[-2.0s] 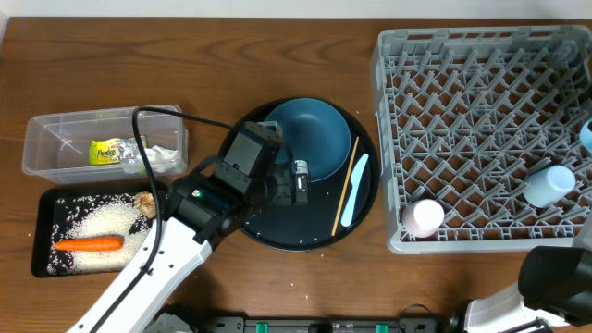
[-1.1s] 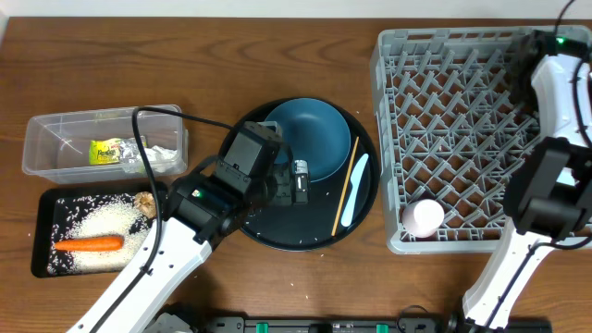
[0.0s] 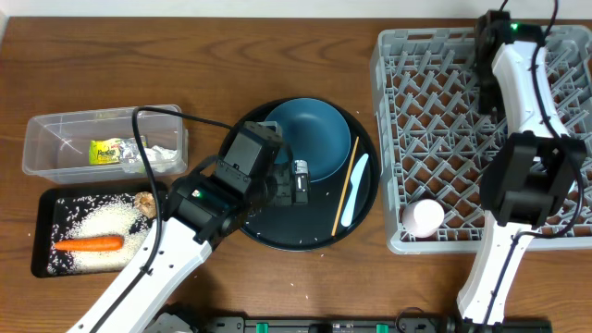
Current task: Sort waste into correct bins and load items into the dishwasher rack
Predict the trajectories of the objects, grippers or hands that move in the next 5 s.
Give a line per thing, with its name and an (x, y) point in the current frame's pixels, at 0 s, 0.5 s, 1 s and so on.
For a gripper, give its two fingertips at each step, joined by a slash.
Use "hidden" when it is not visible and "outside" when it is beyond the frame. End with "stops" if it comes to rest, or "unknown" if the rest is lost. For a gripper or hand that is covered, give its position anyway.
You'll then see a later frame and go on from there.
robot's left gripper: (266, 178)/(313, 177) (266, 178)/(313, 177) (266, 178)/(313, 177) (266, 178)/(313, 177) (208, 179)/(255, 168) (161, 182)/(205, 158) stops
robot's right gripper: (502, 108)/(545, 107) (472, 77)/(517, 86) (477, 72)/(535, 83) (476, 71)/(534, 83) (476, 72)/(534, 83) (476, 71)/(534, 82) (454, 70)/(498, 99) (461, 65)/(506, 97) (369, 105)/(399, 111) (333, 126)/(360, 129) (334, 144)/(354, 145)

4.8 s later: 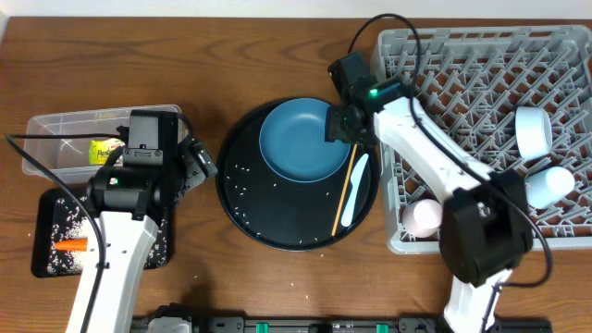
dark blue plate: (304, 140) (303, 140) (300, 140) (301, 121) (391, 101) (493, 98) (535, 96) (532, 78) (518, 71) (504, 71) (479, 75)
pink cup: (423, 217) (423, 217) (423, 217) (423, 217) (423, 217) (423, 217) (423, 217) (423, 217) (423, 217) (424, 223) (429, 236)
wooden chopstick: (345, 186) (345, 186) (345, 185) (348, 180) (349, 178) (349, 178) (349, 178) (349, 178) (349, 178) (349, 178) (327, 180)
robot's right gripper: (332, 133)/(357, 136) (339, 149)/(347, 149) (342, 146)/(342, 146) (347, 133)/(347, 133) (422, 97)/(422, 97) outside outside (561, 64)/(561, 64) (529, 58)/(529, 58) (516, 60)/(516, 60) (499, 68)/(499, 68)

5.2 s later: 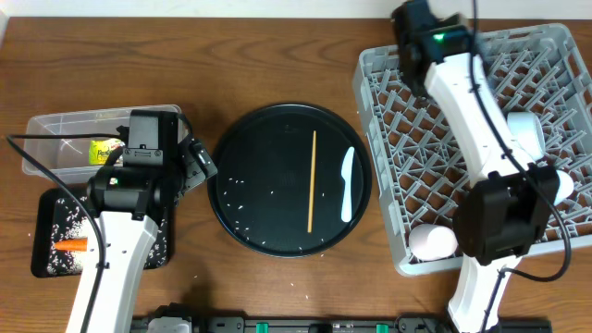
dark blue plate: (465, 78) (443, 93) (430, 103) stops
robot's right gripper: (466, 78)/(482, 72) (393, 112)/(429, 97) (366, 106)/(392, 99) (317, 154)/(336, 151) (330, 180)/(344, 179) (341, 181)/(350, 181) (347, 181)/(354, 181) (350, 182)/(356, 182) (348, 182)/(348, 182) stops

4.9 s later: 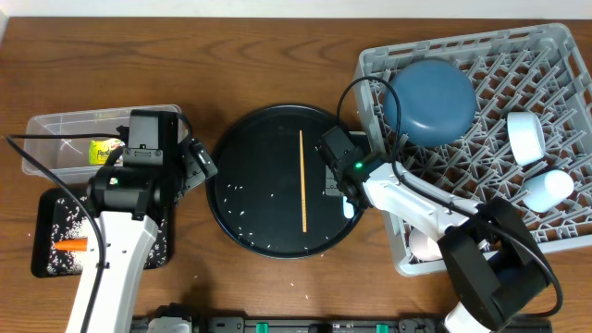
light blue plastic knife: (344, 181) hidden hidden hidden hidden (335, 175) stops
robot's right gripper: (347, 179)/(347, 179) (347, 195)/(357, 195) (342, 209)/(355, 209) (343, 210)/(352, 210) (347, 209)/(348, 209) (338, 194)/(338, 194) (328, 180)/(339, 180) (326, 172)/(337, 171) stops

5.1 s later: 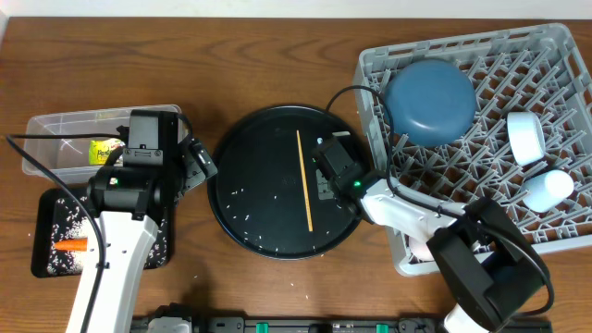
light blue plastic knife: (335, 173) (335, 173) (335, 173) (335, 172) (336, 169) hidden hidden (331, 164) (331, 164) (330, 163) (325, 163)
robot's right gripper: (327, 173)/(339, 172) (328, 174)/(339, 172) (332, 175)/(337, 175) (334, 173)/(335, 173) (336, 157)/(336, 157) (328, 163)/(340, 161) (329, 165)/(329, 165) (330, 160)/(330, 160) (336, 179)/(350, 178) (333, 188)/(341, 187) (336, 186)/(336, 186)

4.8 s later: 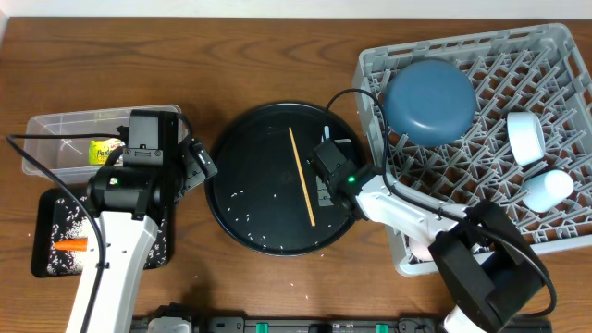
light blue plastic knife: (329, 162) (318, 166) (318, 166) (316, 166) (316, 166) (316, 164) stops
robot's right gripper: (336, 186)/(337, 186) (337, 185)/(337, 185) (320, 168)/(333, 166) (315, 160)/(324, 157) (314, 161)/(325, 157) (313, 160)/(325, 156) (318, 157)/(318, 157) (321, 155)/(321, 155) (318, 158)/(324, 155) (315, 159)/(322, 157) (312, 164)/(322, 160)

